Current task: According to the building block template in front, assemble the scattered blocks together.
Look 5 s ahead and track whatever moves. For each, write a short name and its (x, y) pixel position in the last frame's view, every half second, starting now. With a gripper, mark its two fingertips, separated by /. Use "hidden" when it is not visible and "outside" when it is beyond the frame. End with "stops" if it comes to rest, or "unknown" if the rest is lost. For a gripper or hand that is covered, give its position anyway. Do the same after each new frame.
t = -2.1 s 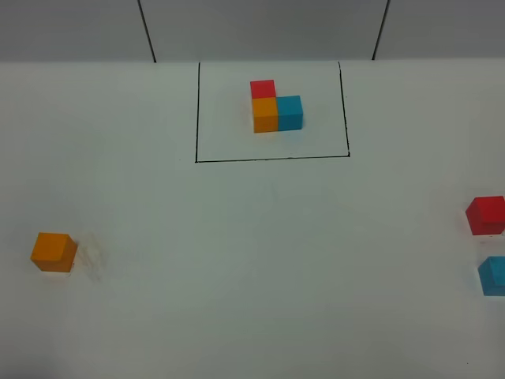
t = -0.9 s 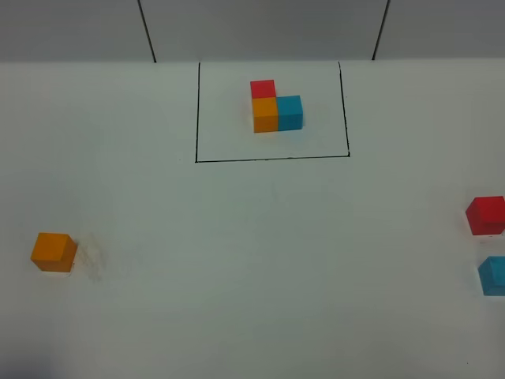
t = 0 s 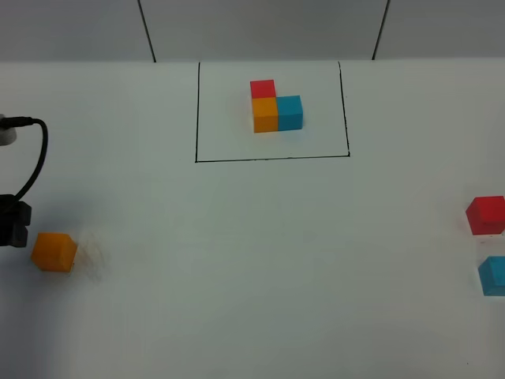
orange cube: (54, 252) (54, 252) (54, 252) (54, 252) (52, 251) (78, 236) (160, 212) (197, 229) (235, 247) (259, 258) (259, 258)
left gripper: (19, 246)/(24, 221) (49, 244)/(51, 220) (66, 250)/(67, 225) (69, 254)/(70, 230) (65, 252)/(67, 232) (83, 242)/(87, 223) (155, 226)/(163, 202) (195, 244)/(200, 220) (234, 262)/(237, 237) (245, 271)/(252, 244) (184, 244)/(206, 227)

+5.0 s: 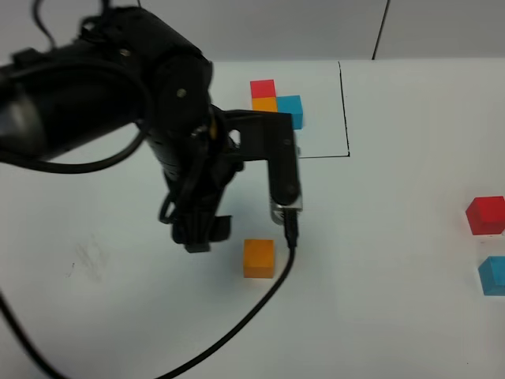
left gripper: (198, 250)/(220, 236) (28, 173)/(55, 124) outside outside outside outside outside outside outside outside outside
right gripper: outside outside outside outside outside outside outside outside outside (503, 257)/(501, 232) (492, 268)/(489, 242)

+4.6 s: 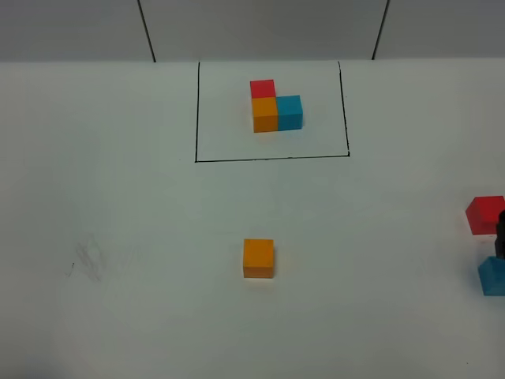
blue cube: (498, 276) (498, 276) (498, 276) (496, 273) (451, 263) (382, 251) (327, 246) (303, 251) (298, 255) (294, 256) (292, 257)
right gripper: (503, 257)/(501, 232) (488, 273)/(484, 247) (479, 284)/(473, 258) (489, 283)/(484, 260) (451, 277)/(446, 253) (385, 267)/(382, 242) (331, 263)/(330, 237) (306, 268)/(305, 242) (299, 272)/(300, 246) (295, 272)/(297, 246) (293, 274)/(295, 248)

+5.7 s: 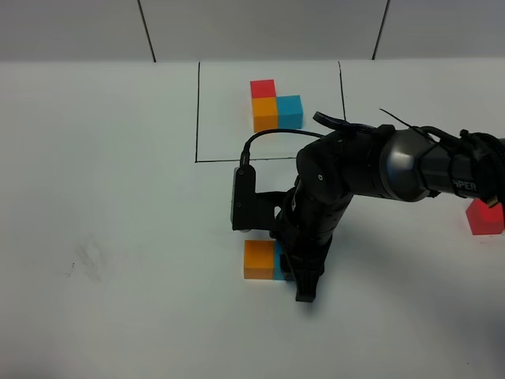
red cube: (487, 216) (487, 216) (487, 216) (487, 216) (487, 216) (487, 215) (475, 200) (385, 144) (292, 184) (266, 207) (263, 214)
right gripper: (290, 277)/(292, 250) (337, 249)/(333, 227) (384, 222)/(375, 203) (426, 202)/(412, 186) (445, 213)/(433, 194) (465, 222)/(455, 201) (467, 208)/(466, 191) (369, 150)/(403, 146) (273, 190)/(312, 190) (246, 212)/(285, 212) (244, 218)/(282, 220)

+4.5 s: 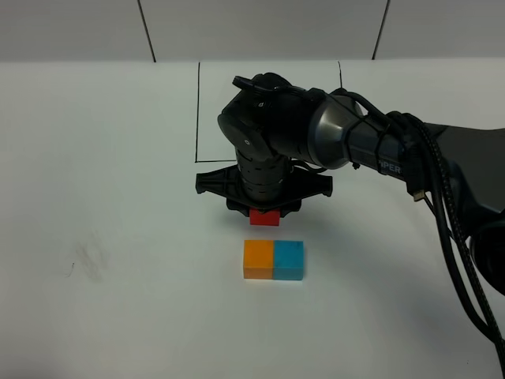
orange cube: (259, 259) (259, 259) (259, 259) (258, 261) (256, 262) (253, 262) (251, 262) stops
blue cube: (288, 260) (288, 260) (288, 261) (287, 264) (286, 266) (283, 268) (279, 269) stops
red cube: (265, 208) (263, 214) (262, 220) (261, 228) (260, 231) stops
right gripper: (245, 212)/(284, 213) (244, 219)/(282, 220) (242, 225)/(281, 227) (241, 233)/(280, 235) (241, 236)/(279, 240) (240, 235)/(279, 241) (240, 234)/(279, 242) (231, 225)/(286, 236) (217, 212)/(297, 227) outside outside

